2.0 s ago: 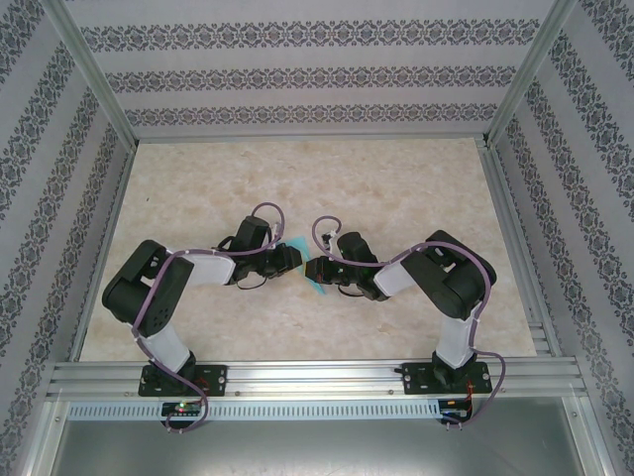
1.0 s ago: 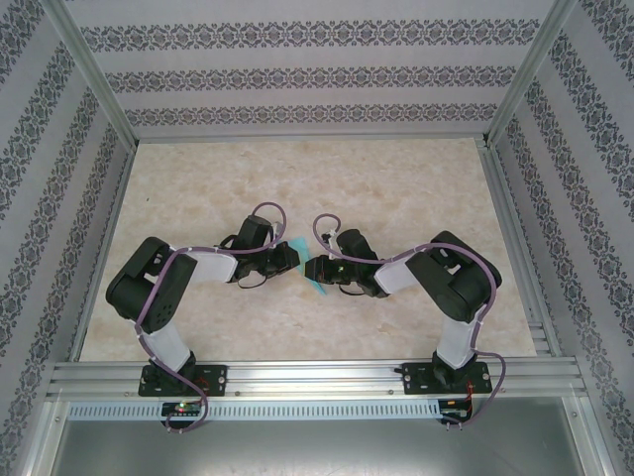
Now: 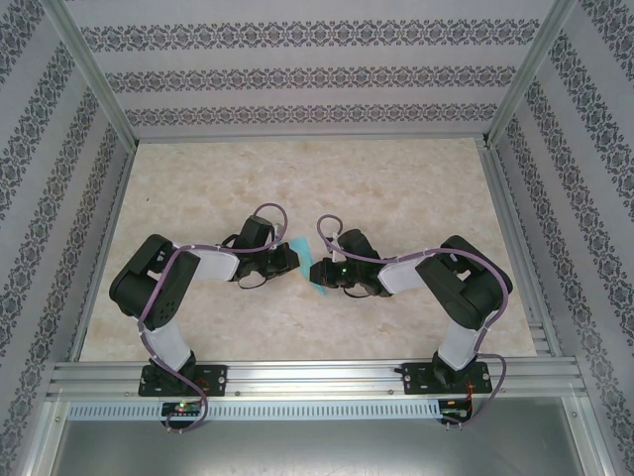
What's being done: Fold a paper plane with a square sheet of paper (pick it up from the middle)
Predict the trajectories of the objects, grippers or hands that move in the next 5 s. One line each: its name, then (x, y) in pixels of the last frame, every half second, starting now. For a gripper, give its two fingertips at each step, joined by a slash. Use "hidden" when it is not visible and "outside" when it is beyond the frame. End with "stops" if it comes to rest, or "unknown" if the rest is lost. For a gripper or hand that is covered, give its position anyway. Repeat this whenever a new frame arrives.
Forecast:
robot's right gripper: (308, 277)/(309, 277) (309, 278)/(310, 279) (309, 279)/(310, 279) (308, 278)/(310, 279) (311, 278)/(315, 279) (317, 287)/(318, 287) (317, 288)/(321, 289) (322, 294)/(323, 294) (315, 279)/(319, 279) (311, 287)/(314, 288) (312, 290)/(315, 290)

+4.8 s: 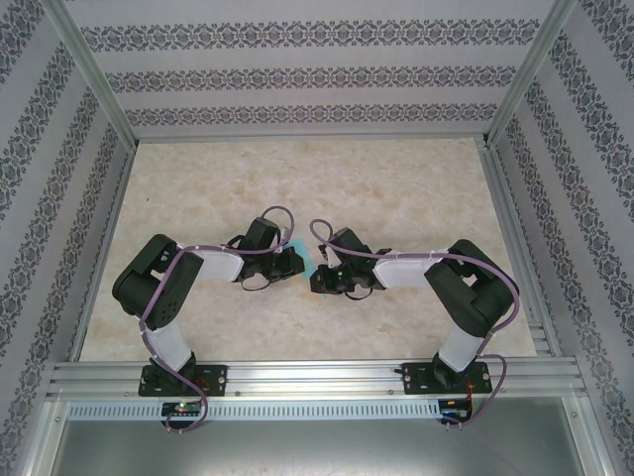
robot's left gripper: (303, 270)/(304, 269) (302, 270)/(303, 269) (302, 270)/(303, 270) (302, 270)/(303, 270) (303, 270)/(303, 270) (304, 270)/(304, 270) (304, 270)/(305, 270) (308, 270)/(310, 270) (308, 274)/(309, 274) (306, 263)/(306, 263) (297, 257)/(298, 257)
robot's right gripper: (311, 289)/(314, 289) (314, 291)/(316, 292) (322, 298)/(324, 298) (323, 293)/(326, 293) (310, 287)/(312, 287) (316, 293)/(318, 293) (308, 282)/(310, 282) (311, 286)/(311, 286) stops

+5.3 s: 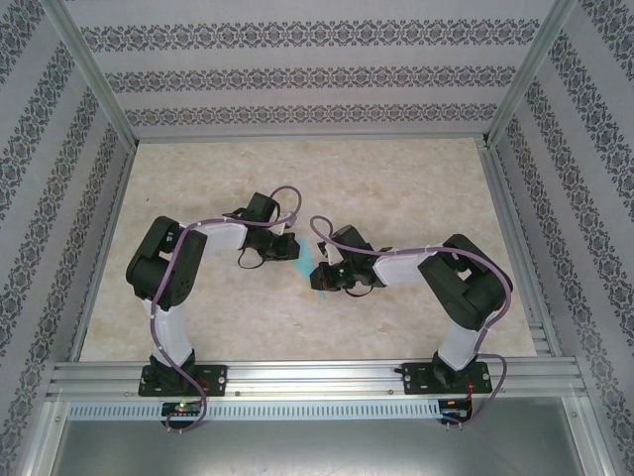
robot's left gripper: (297, 256)/(297, 256) (285, 247)/(285, 246) (282, 245)/(283, 244) (262, 230)/(263, 229) (299, 264)/(299, 264) (304, 271)/(305, 271) (290, 257)/(290, 257) (282, 246)/(283, 246) (275, 237)/(276, 237) (299, 256)/(299, 256) (299, 256)/(299, 256)

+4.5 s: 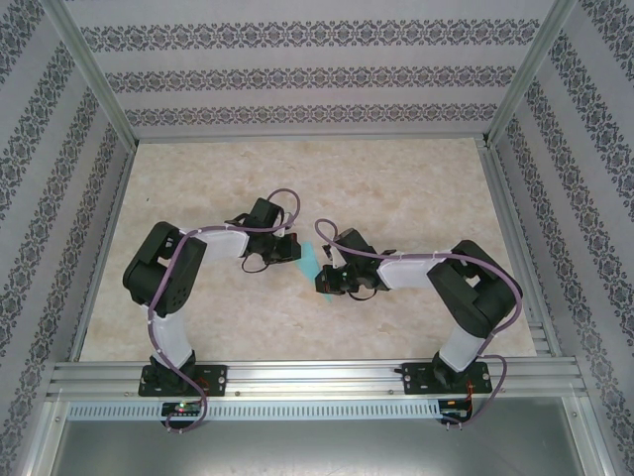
light blue folded paper: (308, 264) (309, 264) (310, 265) (310, 264) (310, 264) (310, 264) (310, 264) (309, 259) (317, 256) (333, 258) (338, 262)
robot's left gripper: (299, 256)/(299, 256) (299, 256)/(299, 256) (299, 255)/(299, 255) (301, 251)/(301, 251) (294, 243)/(309, 241) (306, 250)/(327, 252) (300, 258)/(309, 259) (301, 256)/(301, 256) (304, 242)/(304, 242) (329, 248)/(329, 248) (323, 263)/(324, 263)
robot's right gripper: (317, 289)/(317, 289) (311, 279)/(312, 279) (321, 289)/(322, 289) (339, 304)/(342, 304) (359, 247)/(386, 254) (373, 248)/(403, 258) (372, 251)/(402, 261) (372, 251)/(402, 261) (372, 246)/(402, 255) (365, 243)/(393, 254) (344, 257)/(358, 264)

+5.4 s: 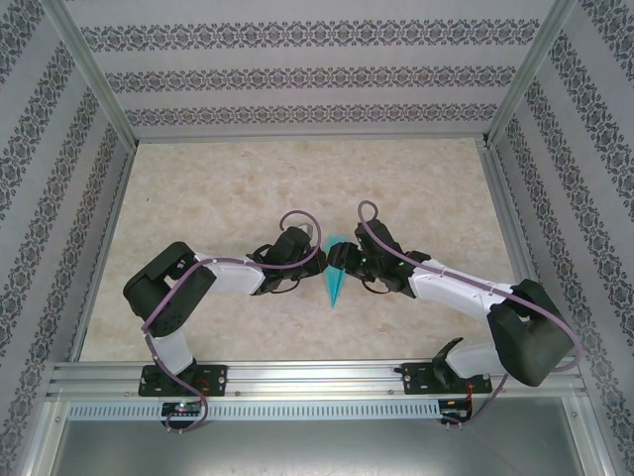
robot's left gripper: (324, 260)/(324, 260) (321, 264)/(321, 264) (320, 264)/(320, 264) (319, 266)/(319, 266) (318, 265)/(318, 265) (320, 266)/(320, 266) (323, 266)/(323, 266) (323, 266)/(323, 266) (322, 265)/(323, 265) (317, 264)/(321, 262) (295, 257)/(305, 252)
robot's right gripper: (330, 257)/(345, 264) (330, 263)/(344, 270) (325, 255)/(339, 262) (327, 262)/(342, 269) (325, 271)/(339, 275) (322, 282)/(338, 286) (327, 284)/(340, 286) stops

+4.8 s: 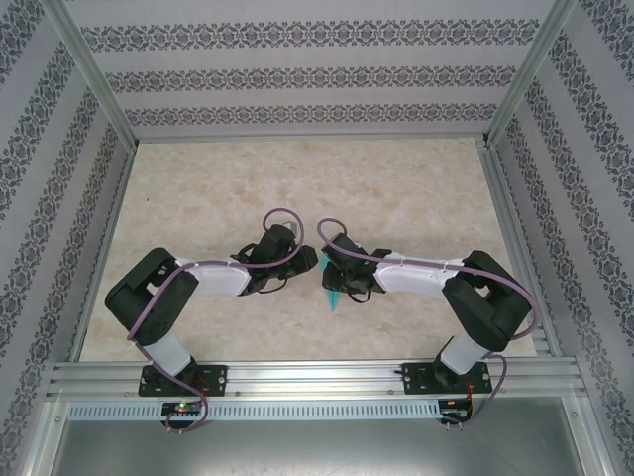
light blue folded paper: (332, 270) (332, 268) (331, 267) (330, 267) (330, 267) (330, 267) (331, 267) (329, 266) (329, 265) (323, 247) (319, 238)
robot's left gripper: (308, 260)/(314, 257) (271, 262)/(293, 253) (244, 268)/(275, 255) (243, 270)/(275, 257) (244, 272)/(275, 260) (245, 275)/(277, 263) (246, 277)/(277, 265) (245, 277)/(277, 265) (246, 276)/(277, 263) (243, 272)/(274, 258) (239, 271)/(269, 256)
robot's right gripper: (328, 281)/(338, 283) (333, 279)/(334, 279) (333, 273)/(336, 273) (330, 276)/(336, 276) (327, 276)/(340, 276) (331, 270)/(339, 270) (333, 274)/(338, 274) (334, 273)/(336, 273) (333, 271)/(337, 271) (330, 258)/(330, 258) (323, 240)/(325, 240)

